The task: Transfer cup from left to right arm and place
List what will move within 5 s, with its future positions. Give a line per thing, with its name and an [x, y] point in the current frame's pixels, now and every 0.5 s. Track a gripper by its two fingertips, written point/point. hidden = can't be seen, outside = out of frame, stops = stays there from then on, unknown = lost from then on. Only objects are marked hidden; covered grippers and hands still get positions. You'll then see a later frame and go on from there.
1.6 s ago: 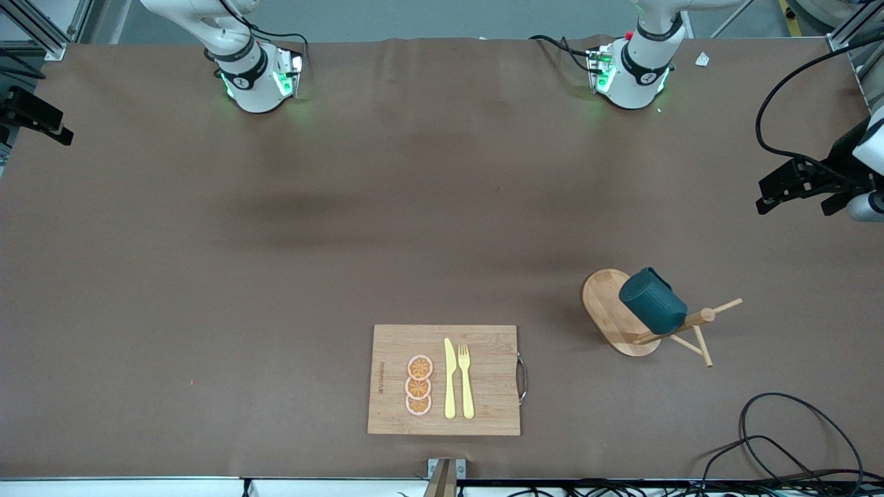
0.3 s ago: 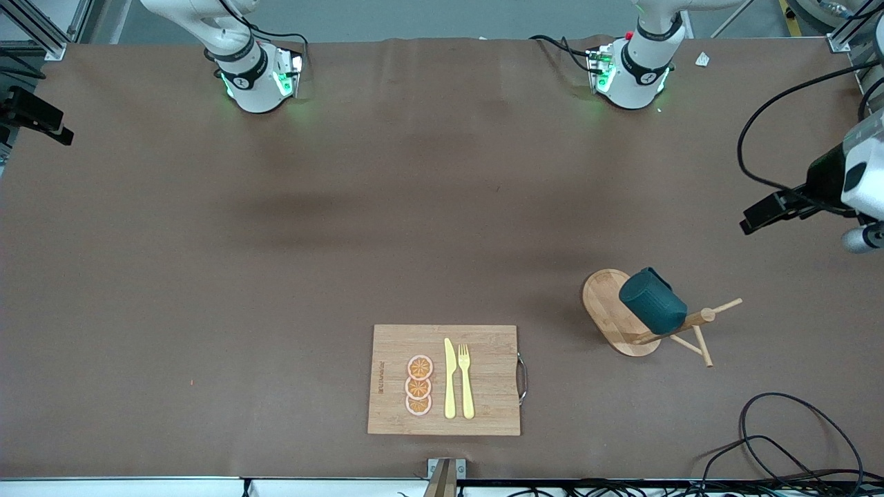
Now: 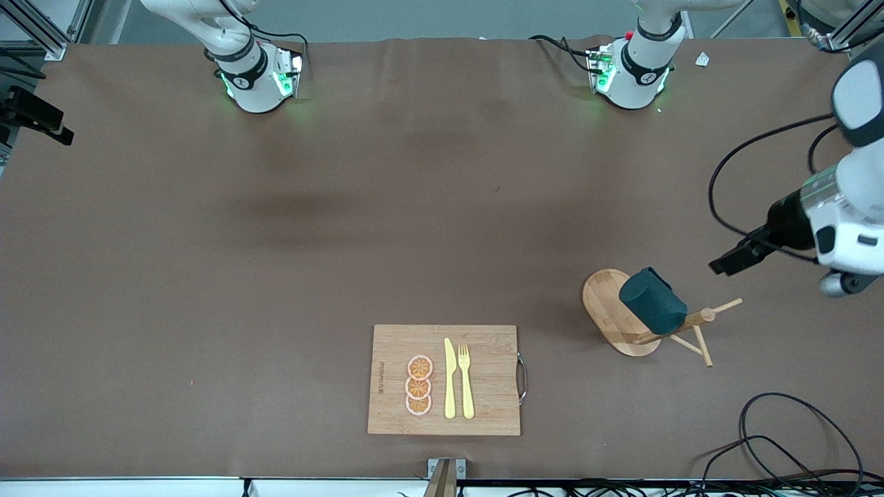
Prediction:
dark teal cup: [653, 301] [653, 301] [652, 302] [650, 306] [648, 306] [646, 302] [639, 290] [607, 274] [558, 251] [481, 222] [428, 201]
robot's left gripper: [716, 267]/[751, 240] [678, 314]/[702, 280] [659, 330]/[682, 297] [650, 331]/[671, 298] [648, 329]/[666, 301] [649, 325]/[664, 294] [646, 314]/[661, 281] [617, 301]/[631, 267] [560, 275]/[580, 244] [473, 242]/[504, 220] [400, 192]/[439, 182]
robot's right gripper: [10, 138]/[70, 140] [12, 138]/[71, 140] [12, 138]/[72, 140] [13, 138]/[72, 140] [13, 138]/[72, 140] [13, 137]/[72, 139] [13, 137]/[73, 139] [15, 137]/[75, 139] [16, 137]/[76, 139] [18, 144]/[77, 146] [30, 178]/[86, 181]

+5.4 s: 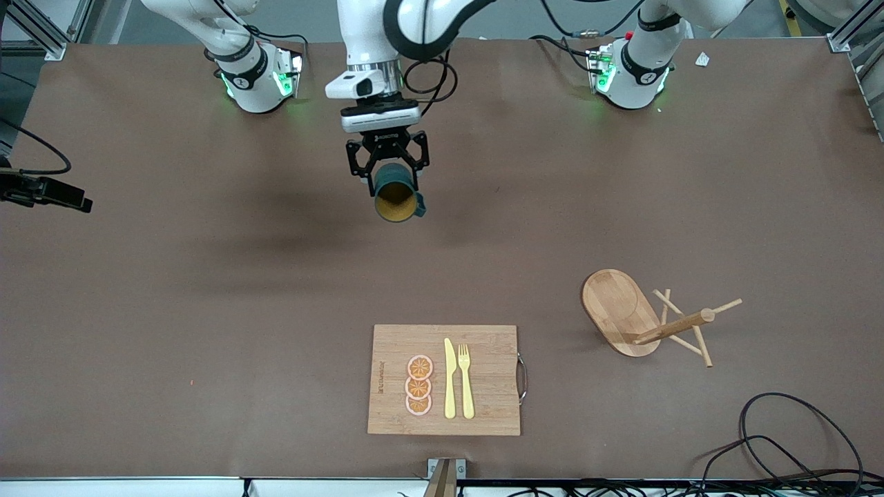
dark teal cup: [396, 193] [386, 212] [376, 230] [381, 236] [385, 228] stops
robot's left gripper: [375, 195]/[414, 190] [348, 215]/[385, 217] [357, 228]/[389, 232] [368, 232]/[398, 235] [370, 218]/[398, 219] [374, 209]/[408, 205] [370, 201]/[408, 195] [401, 206]/[449, 203] [494, 244]/[548, 245] [572, 263]/[627, 256] [619, 253]/[674, 245]
robot's right gripper: [36, 202]/[88, 207] [34, 209]/[87, 215] [43, 236]/[92, 245] [94, 243]/[135, 263] [151, 244]/[183, 273] [183, 242]/[211, 275] [195, 238]/[218, 275] [262, 227]/[273, 266] [338, 200]/[342, 238] [380, 185]/[379, 218] [386, 193]/[384, 215]

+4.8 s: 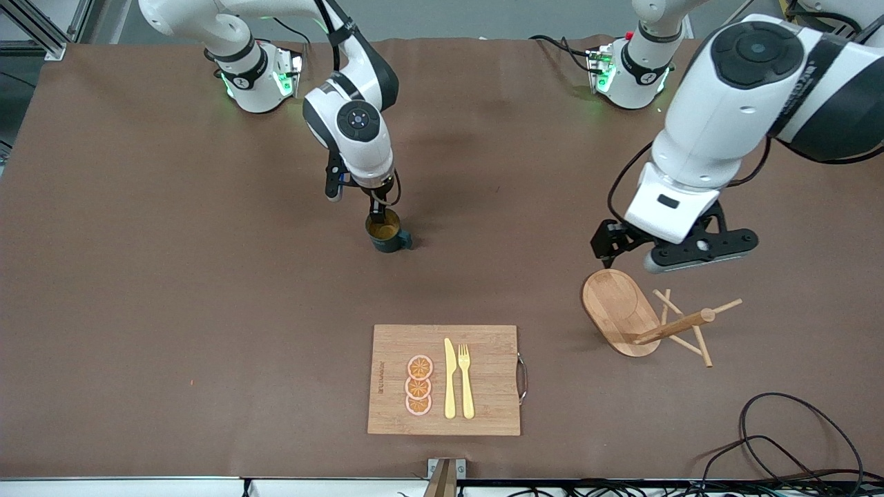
dark teal cup: [387, 231] [384, 228] [376, 240] [367, 251] [319, 248] [274, 247] [242, 255] [210, 262] [188, 269] stops
robot's left gripper: [608, 262]/[662, 252] [635, 245]/[692, 240] [640, 234]/[700, 232] [673, 223]/[734, 223] [714, 208]/[777, 211] [721, 181]/[784, 181] [734, 166]/[799, 167] [733, 170]/[795, 172] [753, 173]/[814, 171] stops
robot's right gripper: [383, 186]/[382, 216] [394, 204]/[392, 215] [396, 215]/[396, 218] [364, 231]/[365, 234] [307, 240]/[309, 242] [249, 243]/[252, 243] [194, 256]/[196, 254] [182, 274]/[183, 271] [176, 285]/[177, 282] [181, 290]/[181, 287] [178, 293]/[180, 282]

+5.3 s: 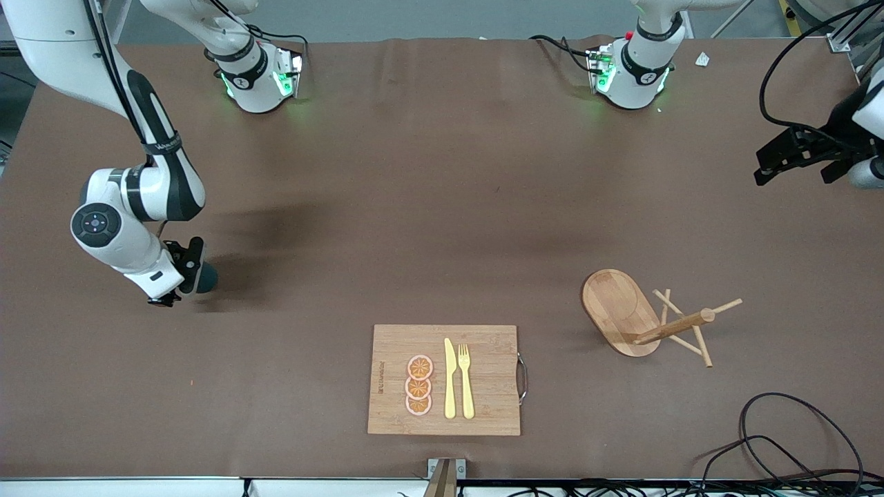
robot's right gripper: [175, 298]/[181, 272] [176, 301]/[184, 265] [156, 287]/[176, 251] [135, 264]/[175, 239] [94, 237]/[145, 229] [47, 217]/[104, 218] [24, 213]/[83, 217] [45, 206]/[99, 208] [38, 203]/[92, 206] [32, 192]/[87, 195] [17, 165]/[73, 171]

